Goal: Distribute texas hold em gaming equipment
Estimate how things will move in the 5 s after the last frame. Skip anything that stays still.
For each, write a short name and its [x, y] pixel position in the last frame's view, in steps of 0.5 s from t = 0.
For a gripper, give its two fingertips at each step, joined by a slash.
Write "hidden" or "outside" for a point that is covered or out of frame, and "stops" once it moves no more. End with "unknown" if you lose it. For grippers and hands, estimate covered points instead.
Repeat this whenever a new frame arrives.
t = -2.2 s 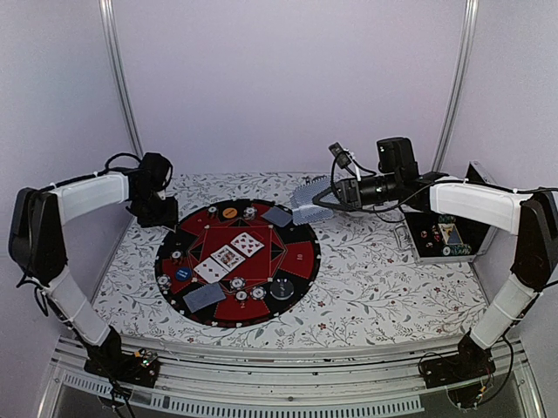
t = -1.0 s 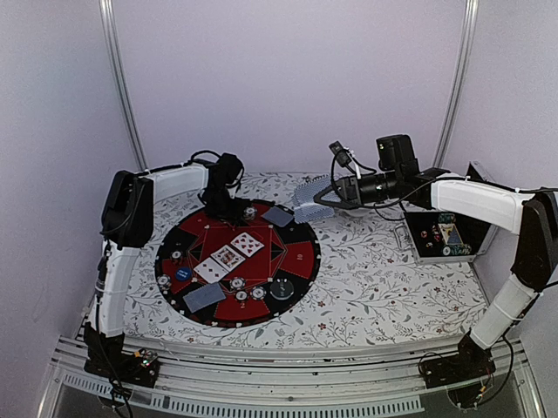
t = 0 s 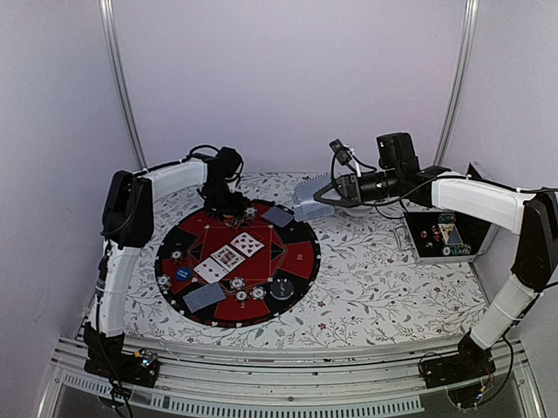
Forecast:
blue-backed card deck: [315, 199] [307, 195] [272, 216] [247, 233] [239, 242] [237, 240] [238, 239] [238, 239] [237, 240] [235, 243] [237, 245]
blue-backed playing card: hidden hidden hidden hidden hidden hidden hidden hidden hidden [246, 290] [249, 302]
robot's left gripper: [218, 213]/[240, 217] [205, 170]/[230, 178] [234, 220]/[253, 265] [225, 217]/[246, 260] [228, 217]/[246, 257] [231, 221]/[243, 250] [227, 215]/[240, 242] [229, 221]/[241, 248] [230, 224]/[241, 249] [230, 226]/[240, 250] [234, 232]/[244, 256]
robot's right gripper: [316, 197]/[317, 197] [307, 196]/[308, 196] [262, 220]/[263, 220] [239, 237]/[241, 237] [233, 237]/[234, 237] [232, 234]/[233, 234] [228, 238]/[234, 238] [230, 237]/[239, 236] [233, 231]/[243, 229] [239, 230]/[253, 226] [245, 228]/[253, 226]

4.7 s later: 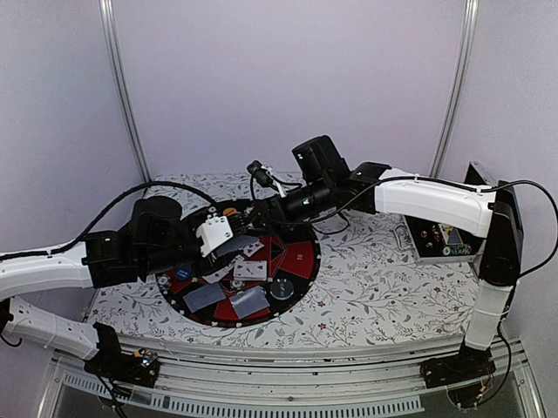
blue-backed card deck: [235, 244] [239, 246] [240, 245] [270, 240] [315, 259] [345, 281] stops
robot's left gripper: [230, 226]/[241, 251] [234, 232]/[243, 255] [235, 230]/[244, 253] [230, 223]/[247, 263] [231, 240]/[248, 274] [234, 276]/[251, 300] [229, 252]/[249, 272] [226, 259]/[233, 264] [228, 261]/[238, 265] [228, 268]/[238, 270] [228, 270]/[238, 271]
robot's right gripper: [241, 230]/[255, 225] [245, 227]/[251, 225] [242, 229]/[243, 229] [259, 233]/[259, 233] [341, 258]/[342, 258] [354, 270]/[367, 274] [311, 232]/[324, 234] [268, 256]/[275, 260] [261, 264]/[269, 269] [257, 266]/[264, 270] [254, 266]/[259, 269]

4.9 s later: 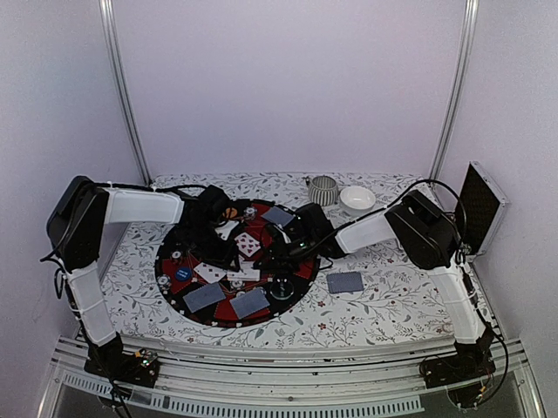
small card packet with red hearts face: [243, 271] [241, 270] [242, 270] [249, 258] [260, 261] [260, 295] [260, 285] [256, 279] [241, 281] [224, 301] hidden
robot's left gripper: [229, 268]/[238, 270] [227, 270]/[237, 272] [224, 271]/[234, 272] [219, 221]/[231, 223] [216, 203]/[227, 216] [266, 280]/[258, 308] [270, 292]/[266, 313] [265, 283]/[265, 303] [239, 280]/[248, 295] [219, 302]/[232, 314] [206, 319]/[220, 328]
robot's right gripper: [255, 267]/[260, 271] [254, 266]/[257, 269] [248, 267]/[249, 269] [255, 248]/[256, 248] [285, 262]/[285, 259] [277, 294]/[276, 290] [275, 287]/[273, 283] [277, 288]/[273, 272] [300, 219]/[311, 185] [279, 273]/[287, 272] [268, 304]/[278, 304]

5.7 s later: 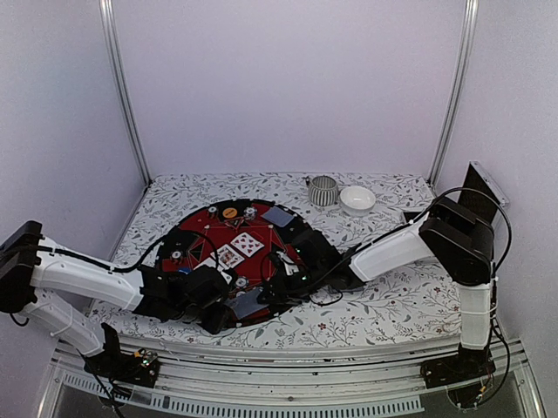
small card packet with red hearts face: hidden hidden hidden [258, 311] [281, 315] [294, 318] stops
blue-backed playing card: [248, 303] [244, 302] [252, 286] [280, 262] [311, 267] [316, 283] [291, 308] [293, 312] [294, 317] stops
robot's left gripper: [217, 311]/[230, 318] [222, 313]/[233, 320] [225, 313]/[236, 321] [273, 314]/[281, 326] [286, 305]/[303, 337] [271, 284]/[289, 320] [239, 272]/[261, 304] [242, 279]/[264, 311] [244, 280]/[265, 311] [245, 280]/[266, 312] [246, 284]/[265, 316]
robot's right gripper: [258, 301]/[268, 303] [254, 303]/[260, 305] [258, 301]/[259, 302] [313, 253]/[314, 253] [346, 267]/[347, 267] [320, 294]/[321, 295] [305, 310]/[306, 311] [308, 315]/[315, 319] [328, 269]/[347, 272] [341, 277]/[348, 245] [350, 294]/[344, 265]

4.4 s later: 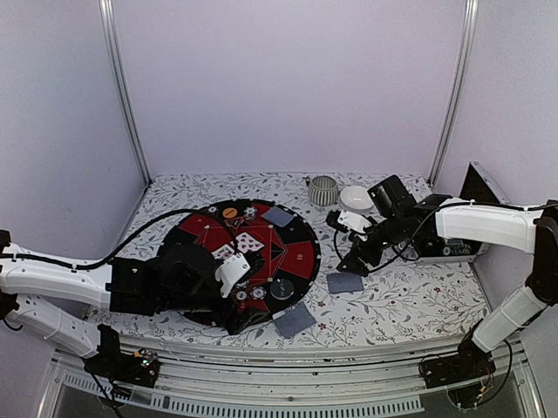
blue-backed card deck: [345, 282] [345, 282] [345, 282] [345, 282] [344, 285] [344, 293] stops
blue-backed playing card: hidden hidden hidden [344, 280] [344, 279] [345, 278] [320, 280] [290, 284] [269, 290] [262, 289] [257, 284]
robot's left gripper: [245, 280]/[266, 312] [245, 283]/[265, 315] [247, 286]/[266, 319] [245, 287]/[264, 320] [243, 284]/[263, 317] [242, 283]/[261, 316] [242, 282]/[261, 314] [247, 272]/[263, 297] [245, 278]/[254, 316] [261, 284]/[263, 291] [244, 277]/[248, 288]
robot's right gripper: [338, 269]/[350, 240] [350, 295]/[344, 265] [349, 294]/[342, 268] [346, 292]/[341, 270] [342, 289]/[340, 276] [342, 286]/[342, 285] [337, 259]/[337, 258] [286, 295]/[286, 293] [263, 298]/[263, 296] [255, 296]/[255, 294] [253, 298]/[253, 296]

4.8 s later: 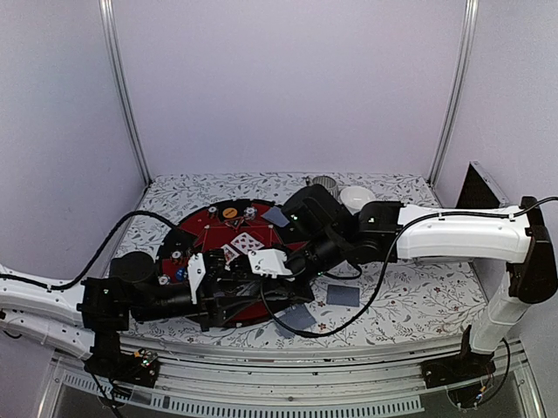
blue-backed playing card: [257, 288] [256, 276] [254, 265] [253, 253] [260, 243] [279, 241] [301, 266] [294, 291] [286, 316] [285, 322] [285, 321]
robot's left gripper: [251, 281]/[256, 298] [251, 281]/[256, 294] [247, 277]/[247, 277] [239, 257]/[239, 257] [242, 256]/[242, 256] [211, 237]/[233, 268] [212, 251]/[240, 279] [216, 253]/[244, 282] [213, 251]/[241, 280] [226, 266]/[251, 296] [242, 284]/[263, 318]
robot's right gripper: [253, 297]/[252, 295] [254, 296]/[253, 294] [260, 309]/[253, 270] [291, 243]/[297, 205] [267, 255]/[267, 253] [298, 224]/[299, 224] [311, 296]/[312, 296] [302, 307]/[303, 307] [302, 309]/[309, 311] [311, 291]/[322, 288] [330, 285]/[354, 270]

